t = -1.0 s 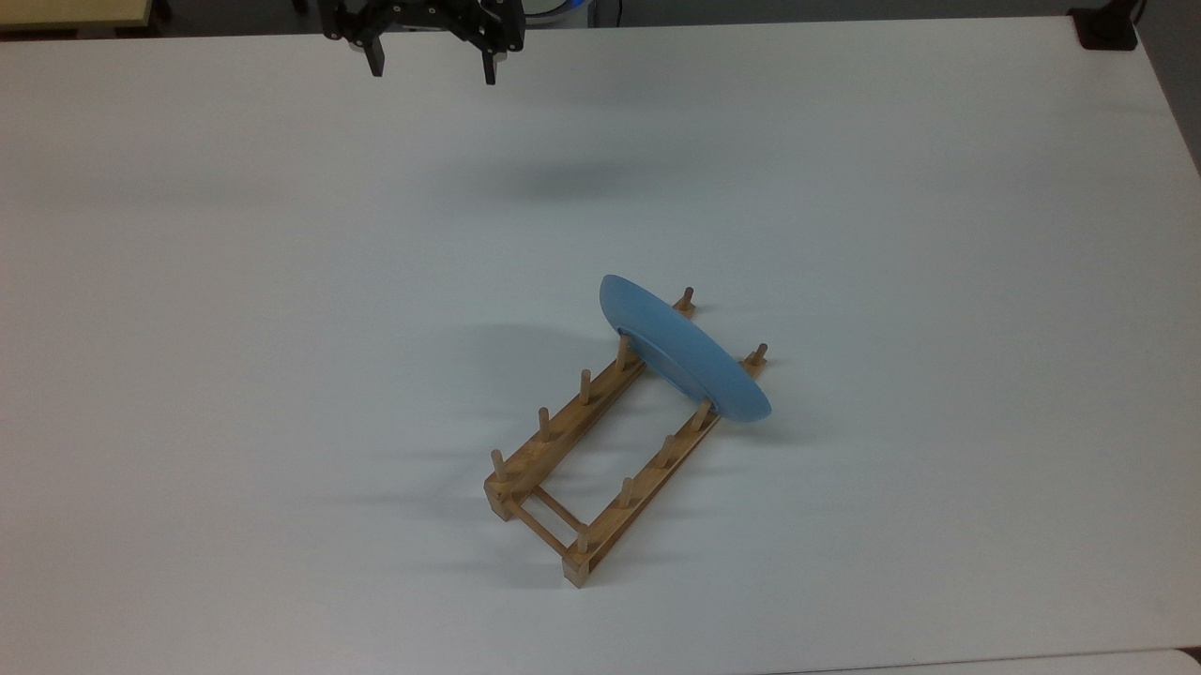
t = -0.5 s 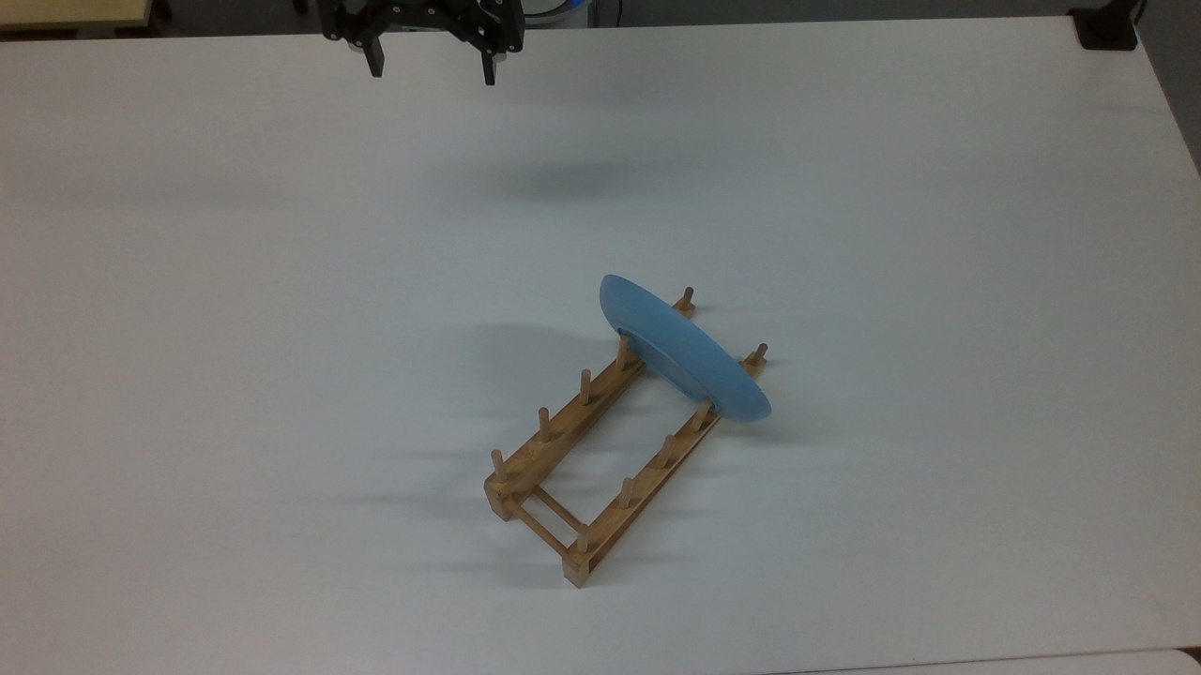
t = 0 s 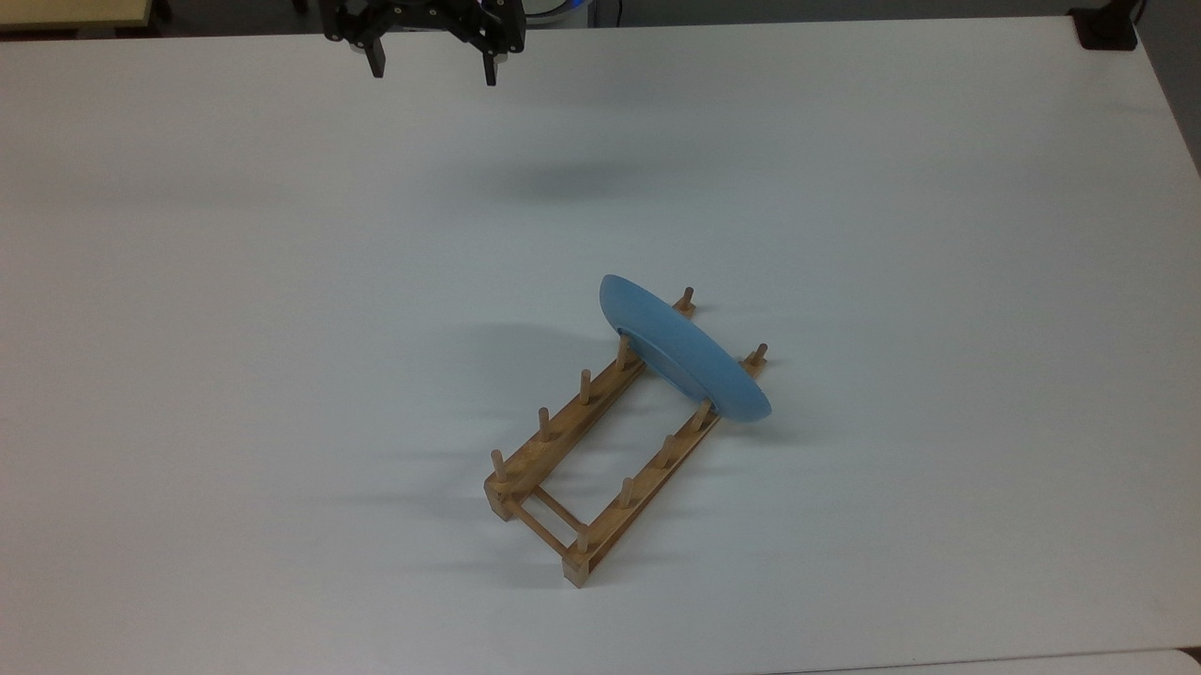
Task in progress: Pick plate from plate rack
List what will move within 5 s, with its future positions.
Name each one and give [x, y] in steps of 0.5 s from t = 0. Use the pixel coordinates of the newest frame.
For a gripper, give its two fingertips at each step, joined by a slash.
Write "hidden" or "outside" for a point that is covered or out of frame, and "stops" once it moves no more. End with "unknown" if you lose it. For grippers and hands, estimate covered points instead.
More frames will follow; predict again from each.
blue plate: [683, 351] [683, 351] [683, 351] [683, 351] [683, 351] [683, 351] [683, 351] [683, 351] [683, 351] [694, 365] [708, 361]
gripper: [385, 70]/[487, 79] [387, 71]/[489, 79] [398, 96]/[505, 102] [499, 128]/[609, 130] [578, 202]/[672, 219] [612, 261]/[691, 285] [609, 286]/[673, 306] [624, 308]/[668, 320] [630, 316]/[651, 323] [640, 319]/[644, 320] [651, 312]/[655, 314]

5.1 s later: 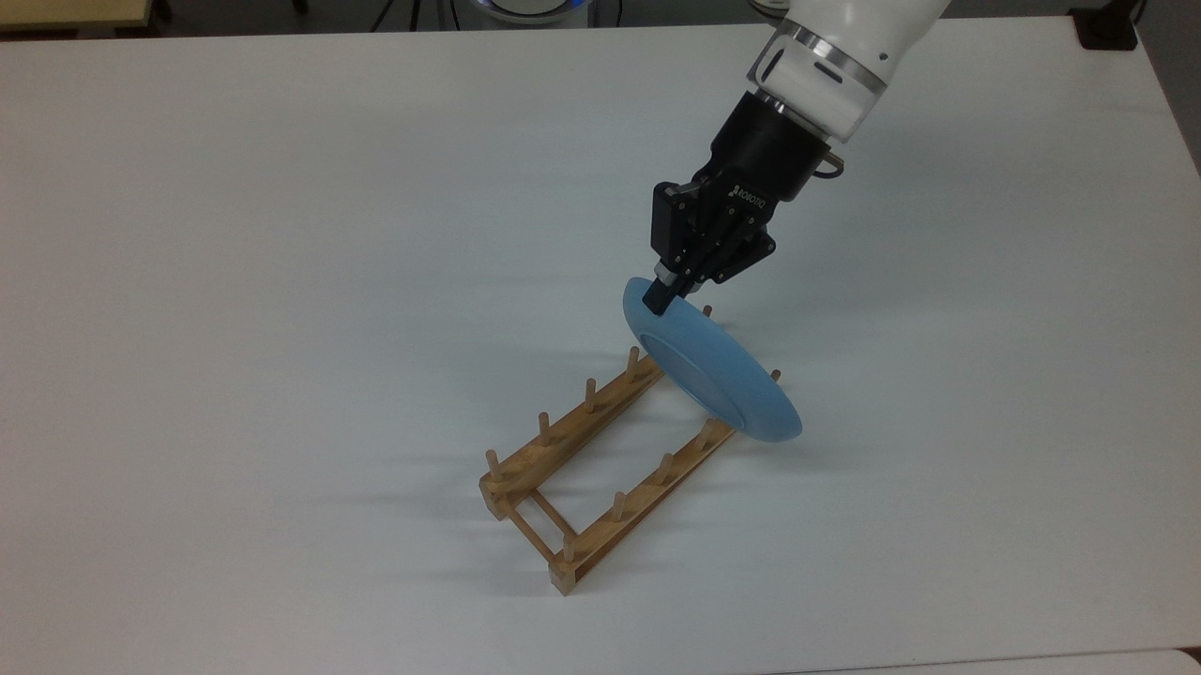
blue plate: [711, 360] [717, 348] [708, 310] [656, 262] [544, 202] [492, 207] [500, 243] stops
gripper: [652, 310]/[656, 311] [653, 292]/[657, 293] [630, 224]/[636, 227] [561, 194]/[568, 195] [423, 160]/[429, 160] [390, 193]/[395, 192] [417, 238]/[421, 237] [416, 250]/[421, 249] [384, 248]/[438, 238] [357, 216]/[444, 213] [385, 105]/[483, 114]

